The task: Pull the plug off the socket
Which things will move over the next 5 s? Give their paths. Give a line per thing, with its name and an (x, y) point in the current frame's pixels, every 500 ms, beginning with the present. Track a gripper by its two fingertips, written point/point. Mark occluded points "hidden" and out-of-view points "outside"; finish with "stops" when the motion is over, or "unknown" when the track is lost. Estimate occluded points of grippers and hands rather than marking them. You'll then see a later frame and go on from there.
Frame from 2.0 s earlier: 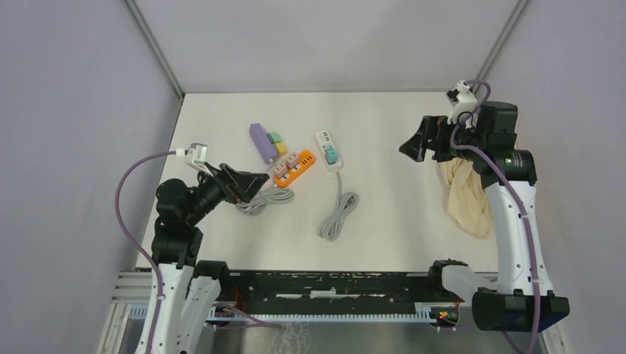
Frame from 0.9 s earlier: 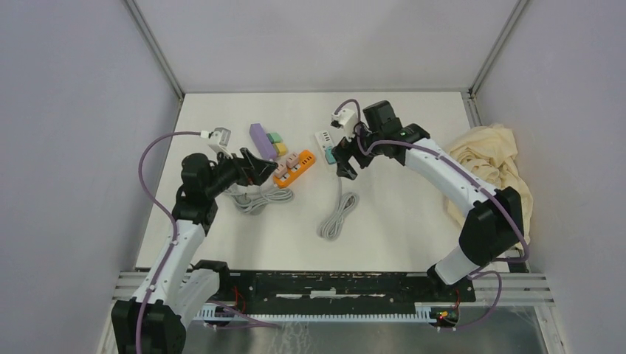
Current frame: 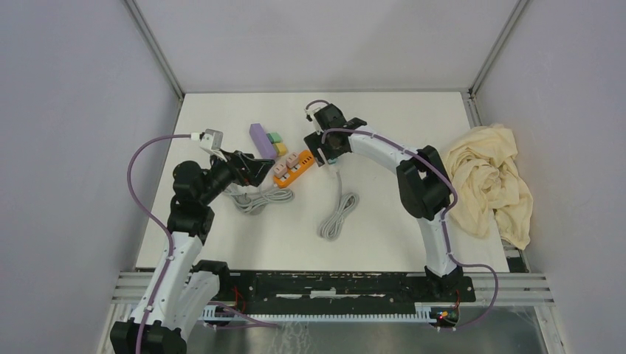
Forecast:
white power strip: (329, 151) (329, 151) (347, 152) (357, 155) (354, 182) (348, 197) (346, 205) (347, 208) (347, 209) (346, 208) (340, 200)
teal plug: (331, 155) hidden hidden hidden (373, 182) (363, 194) (361, 200) (364, 203) (364, 205) (362, 204) (357, 195)
robot's left gripper: (253, 155)/(272, 160) (255, 155)/(273, 161) (268, 158)/(282, 164) (318, 176)/(327, 181) (324, 185)/(336, 181) (337, 190)/(343, 188) (340, 197)/(347, 197) (343, 203)/(348, 204) (345, 210)/(349, 210) (343, 208)/(346, 209) (335, 200)/(339, 201)
robot's right gripper: (321, 161)/(340, 150) (328, 162)/(340, 156) (354, 163)/(364, 156) (369, 169)/(370, 154) (369, 190)/(366, 174) (359, 202)/(353, 187) (360, 205)/(353, 190) (362, 207)/(356, 193) (362, 207)/(355, 192) (364, 209)/(354, 182) (363, 205)/(360, 175)

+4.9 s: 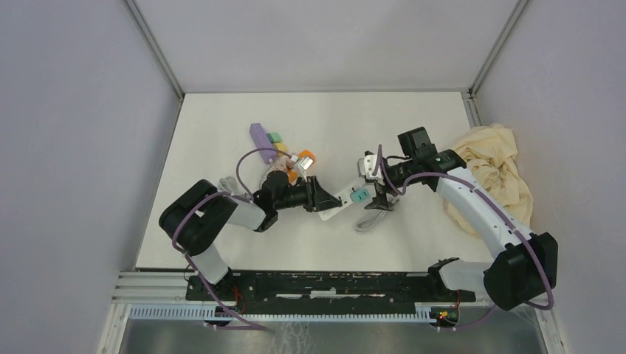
white power strip: (342, 200) (327, 194) (326, 189) (322, 186) stops
teal plug: (360, 197) (342, 184) stops
robot's left gripper: (337, 202)/(341, 202) (321, 195)/(326, 195) stops
robot's right gripper: (364, 206)/(360, 176) (351, 184)/(362, 166) (342, 179)/(358, 173) (332, 179)/(347, 183) (334, 178)/(344, 186) (333, 175)/(341, 182) (335, 178)/(339, 182) (333, 182)/(336, 185) (339, 179)/(342, 183) stops

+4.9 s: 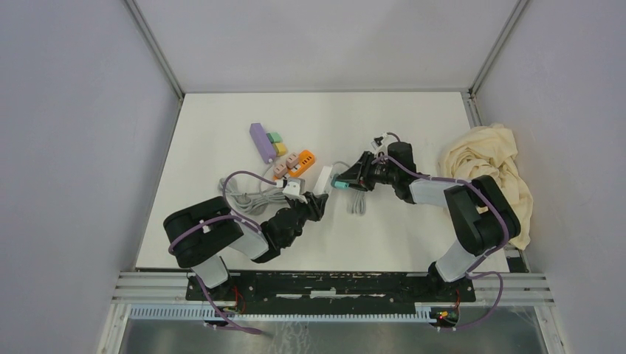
white power strip: (321, 185) (320, 184) (319, 184) (321, 184) (323, 186) (324, 187) (325, 188) (327, 188) (331, 190) (334, 193) (338, 197)
teal plug: (340, 184) (339, 184) (348, 176) (363, 159) (392, 153) (404, 158) (410, 158) (415, 157) (415, 157) (415, 157) hidden
robot's left gripper: (319, 192)/(327, 193) (318, 191)/(326, 192) (315, 191)/(324, 192) (318, 192)/(326, 193) (319, 193)/(327, 195) (320, 195)/(328, 197) (321, 195)/(329, 197) (322, 196)/(330, 198) (326, 197)/(334, 200) (330, 199)/(336, 203) (334, 203)/(340, 208)
robot's right gripper: (338, 178)/(341, 181) (336, 180)/(339, 183) (346, 172)/(349, 176) (361, 152)/(364, 155) (394, 147)/(397, 150) (401, 156)/(405, 159) (412, 150)/(418, 158) (415, 144)/(426, 152) (418, 130)/(430, 130) (376, 165)/(379, 136) (374, 204)/(368, 176)

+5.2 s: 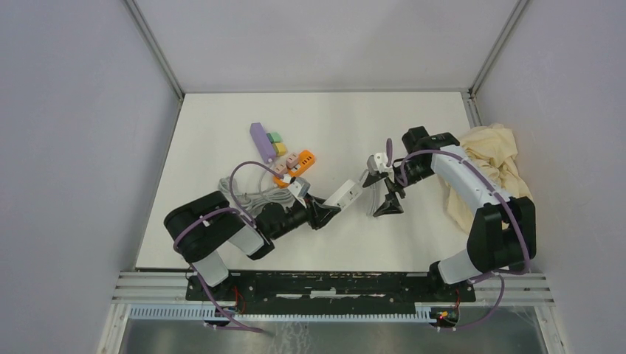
white power strip: (340, 199) (341, 199) (342, 199) (346, 202) (352, 206) (355, 209) (354, 208) (352, 204) (363, 194) (368, 181) (374, 166)
robot's left gripper: (336, 203)/(341, 208) (337, 205)/(342, 210) (337, 205)/(342, 210) (342, 204)/(347, 210) (347, 208)/(351, 214) (348, 210)/(352, 216) (345, 207)/(352, 216) (331, 202)/(345, 217) (313, 195)/(331, 207) (309, 194)/(327, 205) (307, 194)/(326, 204)
robot's right gripper: (373, 214)/(363, 187) (373, 219)/(362, 193) (371, 220)/(361, 196) (365, 204)/(359, 180) (358, 207)/(354, 192) (358, 205)/(356, 197) (358, 205)/(356, 197) (363, 199)/(361, 191) (373, 189)/(372, 182) (380, 179)/(381, 173) (383, 166)/(386, 160)

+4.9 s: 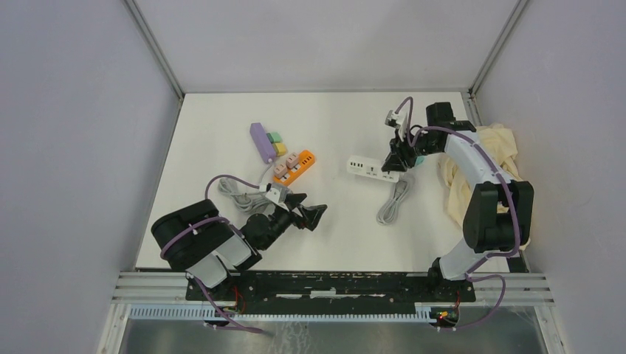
white power strip: (373, 169) (384, 145) (403, 125) stops
orange power strip: (294, 168) (294, 168) (294, 168) (294, 168) (294, 168) (294, 168) (294, 168) (294, 168) (308, 175) (342, 197) (349, 212)
pink plug: (291, 160) (291, 160) (291, 160) (291, 160) (291, 160) (291, 160) hidden hidden hidden (341, 187) (349, 203)
purple power strip with green and yellow plugs: (265, 143) (265, 143) (265, 143) (265, 143) (265, 143) (265, 143) (265, 143) (265, 143) (267, 145) (273, 151) (280, 156)
robot's left gripper: (307, 194)/(326, 204) (308, 194)/(326, 204) (307, 194)/(326, 203) (309, 192)/(327, 199) (305, 179)/(325, 180) (263, 161)/(289, 159) (275, 158)/(291, 163) (275, 165)/(288, 170) (299, 169)/(304, 172) (329, 193)/(333, 197) (337, 204)/(342, 214)
robot's right gripper: (383, 167)/(386, 161) (390, 140)/(398, 139) (399, 123)/(413, 123) (384, 124)/(403, 116) (383, 149)/(398, 133) (382, 151)/(394, 136) (381, 150)/(393, 136) (380, 151)/(392, 137) (380, 151)/(392, 138) (381, 157)/(393, 142) (379, 200)/(378, 172)

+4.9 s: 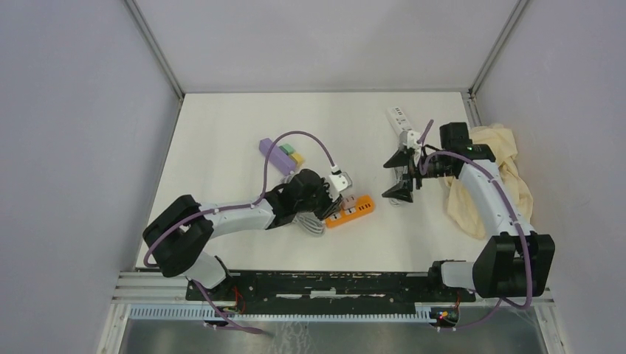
pink plug: (349, 202) (350, 206) (349, 208) (351, 208) (351, 208) (351, 208) (351, 209) (349, 209) (351, 198) (375, 168) (381, 165)
robot's left gripper: (337, 203)/(341, 210) (324, 207)/(336, 229) (325, 204)/(337, 224) (329, 205)/(336, 216) stops
robot's right gripper: (382, 193)/(383, 167) (366, 216)/(360, 191) (352, 217)/(348, 201) (351, 211)/(349, 204) (351, 211)/(349, 204) (353, 210)/(351, 203) (352, 211)/(350, 204) (349, 216)/(347, 209) (352, 204)/(350, 197) (375, 164)/(380, 161) (380, 162)/(386, 162)

